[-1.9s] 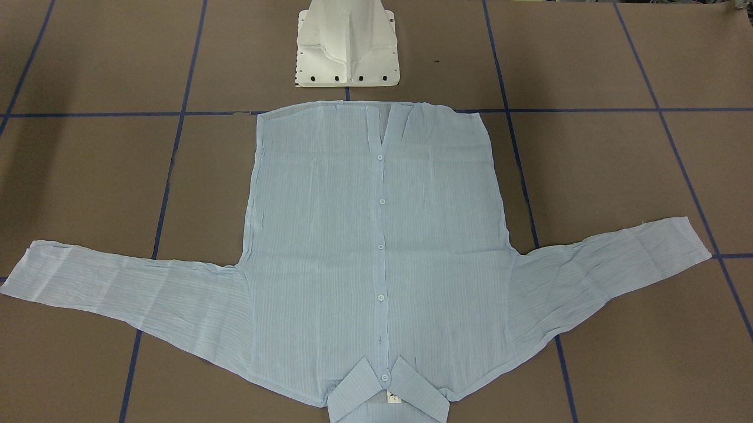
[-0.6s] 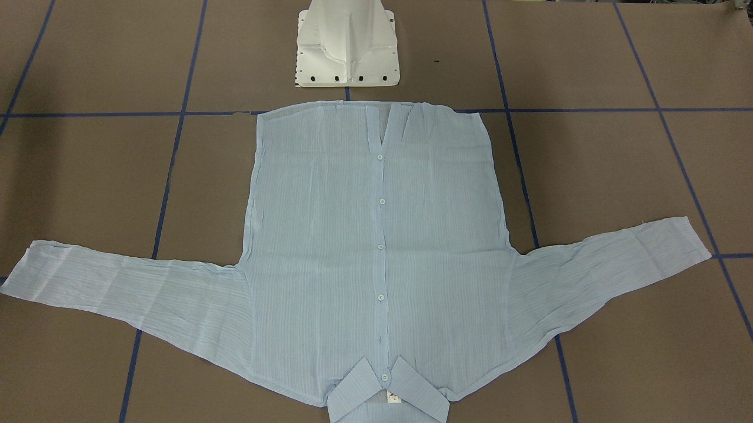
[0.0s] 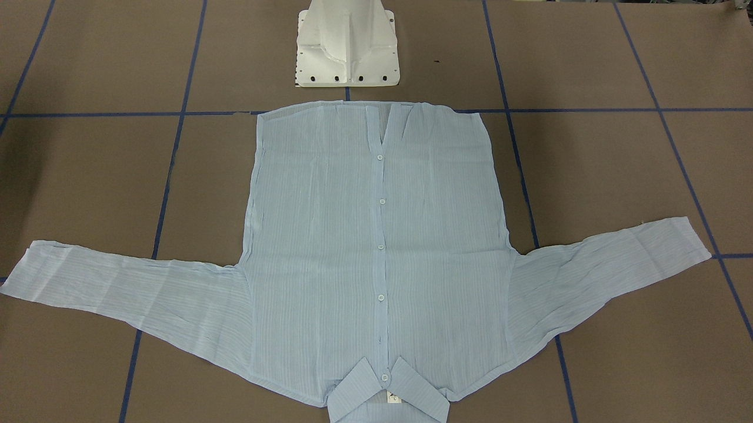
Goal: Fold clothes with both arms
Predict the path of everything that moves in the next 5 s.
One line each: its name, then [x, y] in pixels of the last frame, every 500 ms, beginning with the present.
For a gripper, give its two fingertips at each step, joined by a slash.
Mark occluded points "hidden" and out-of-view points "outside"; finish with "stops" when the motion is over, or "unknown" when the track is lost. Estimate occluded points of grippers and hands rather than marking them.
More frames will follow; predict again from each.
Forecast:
light blue button-up shirt: [373, 262] [373, 262] [373, 262] [373, 262] [373, 262] [378, 262] [383, 262] [389, 261] [396, 260] [403, 258] [407, 257]
robot's right gripper: outside outside [28, 278]/outside [31, 280]/outside [24, 285]/outside [18, 287]/[18, 287] [44, 289]/[43, 289] [173, 293]/[172, 293] [304, 269]/[303, 269] [387, 236]/[387, 236] [435, 228]/[435, 228]

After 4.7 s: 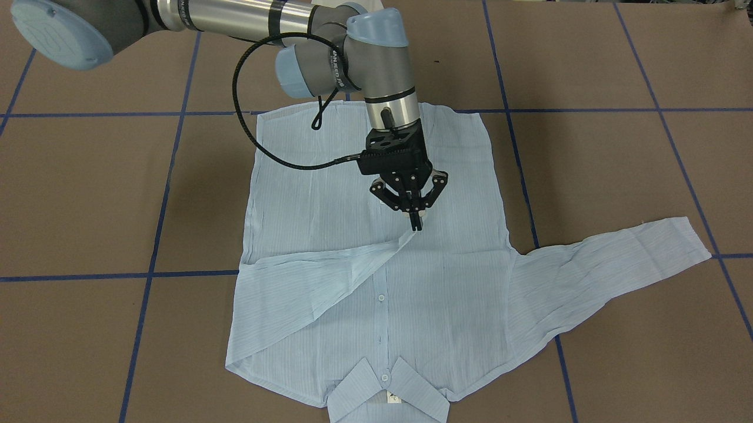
robot's left gripper: outside outside outside outside outside/[736, 181] [738, 202]/[711, 198] [712, 222]/[680, 217] [695, 225]/[664, 219] stops
robot's right gripper: [418, 229]/[418, 229] [450, 228]/[435, 229] [463, 225]/[414, 225] [367, 246]/[316, 245] [216, 238]/[163, 244] [95, 220]/[39, 232] [61, 208]/[7, 222] stops

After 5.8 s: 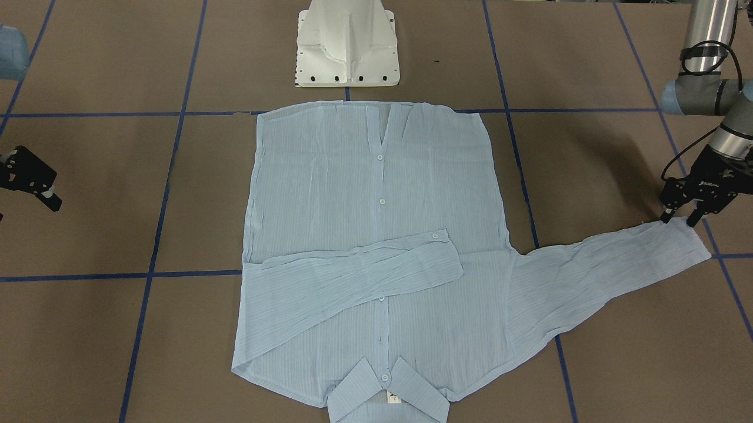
light blue button-up shirt: [407, 257] [407, 257] [407, 257] [401, 258] [395, 258] [387, 258] [381, 257] stops
robot's left gripper: [688, 226]/[663, 222] [681, 226]/[667, 224] [666, 226]/[663, 225] [637, 229]/[635, 228] [579, 246]/[576, 245] [448, 249]/[446, 248] [367, 230]/[365, 229] [335, 219]/[327, 215] [347, 215]/[308, 200] [390, 199]/[350, 184] [458, 168]/[420, 155]
robot's right gripper: [58, 208]/[4, 222] [59, 208]/[4, 222] [59, 209]/[4, 222] [59, 209]/[4, 222] [58, 209]/[4, 222] [59, 208]/[4, 222] [59, 208]/[4, 222] [58, 209]/[4, 222] [74, 207]/[23, 218] [172, 192]/[128, 199] [249, 144]/[208, 147]

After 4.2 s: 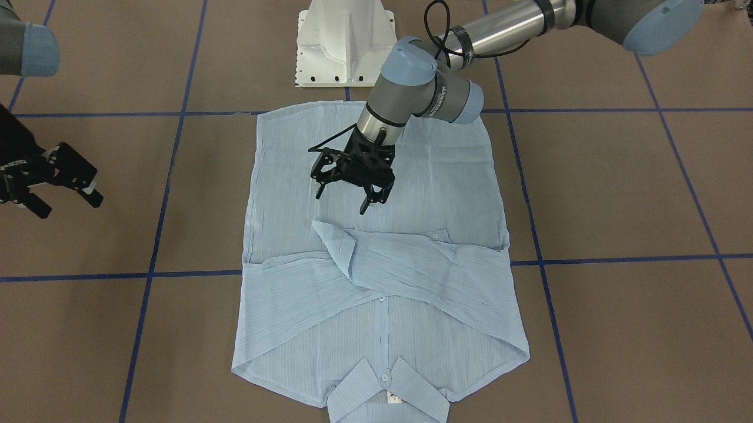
robot's left gripper: [359, 212]/[319, 197] [409, 190]/[370, 174] [472, 160]/[435, 149] [497, 143]/[462, 139] [500, 136]/[468, 133] [485, 116]/[464, 114] [482, 111]/[461, 109] [487, 118]/[466, 117] [486, 120]/[470, 120] [479, 120]/[475, 120] [475, 120]/[475, 120]
robot's right gripper: [99, 204]/[50, 215] [206, 179]/[163, 185] [259, 132]/[219, 135] [266, 124]/[227, 126] [266, 124]/[227, 126] stops

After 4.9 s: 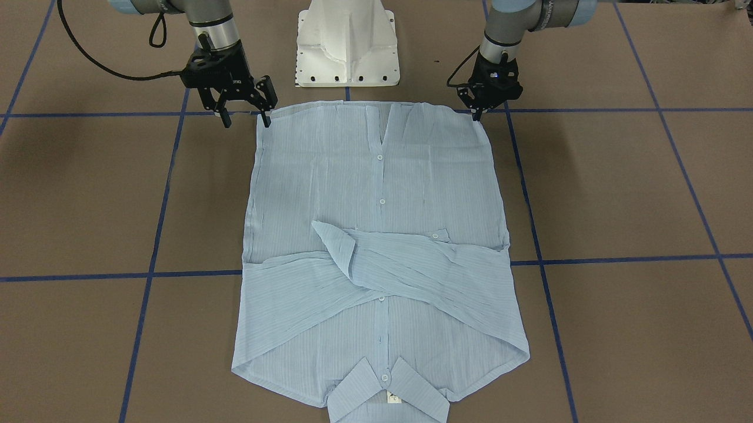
light blue button-up shirt: [379, 256] [379, 256] [379, 256] [379, 256] [379, 255] [378, 253] [373, 232] [367, 212] [366, 216] [368, 243] [369, 257]
robot's left gripper: [475, 120]/[475, 120] [474, 120]/[474, 120] [475, 120]/[474, 120] [475, 120]/[475, 120] [475, 120]/[475, 120] [470, 108]/[469, 108] [472, 48]/[471, 48] [475, 55]/[475, 55] [492, 130]/[491, 130] [511, 186]/[511, 186] [508, 269]/[508, 269]
robot's right gripper: [268, 126]/[230, 126] [270, 120]/[245, 119] [269, 121]/[250, 119] [269, 120]/[254, 119] [263, 119]/[263, 119] [260, 107]/[260, 107] [242, 35]/[242, 35] [243, 30]/[243, 30] [245, 92]/[245, 92] [236, 176]/[236, 176] [233, 256]/[233, 256]

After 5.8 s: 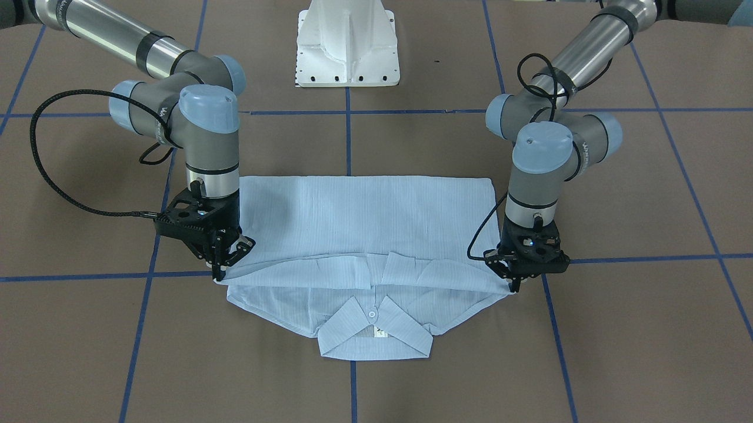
light blue button-up shirt: [368, 258] [368, 258] [367, 258] [367, 258] [367, 258] [367, 258] [379, 256] [402, 251] [433, 263] [446, 289] [454, 309]
robot's left gripper: [513, 289]/[513, 289] [526, 282]/[497, 279] [534, 222]/[491, 214] [503, 191]/[464, 186] [500, 189]/[465, 185] [490, 188]/[466, 184] [479, 185]/[478, 185] [517, 190]/[517, 190] [571, 257]/[571, 257] [579, 354]/[579, 354] [628, 368]/[602, 365]
robot's right gripper: [220, 278]/[220, 278] [237, 275]/[215, 271] [256, 255]/[211, 250] [257, 254]/[211, 248] [258, 253]/[212, 248] [258, 253]/[212, 248] [259, 252]/[213, 247] [263, 249]/[217, 244] [279, 233]/[234, 230] [296, 219]/[251, 218] [320, 225]/[276, 222]

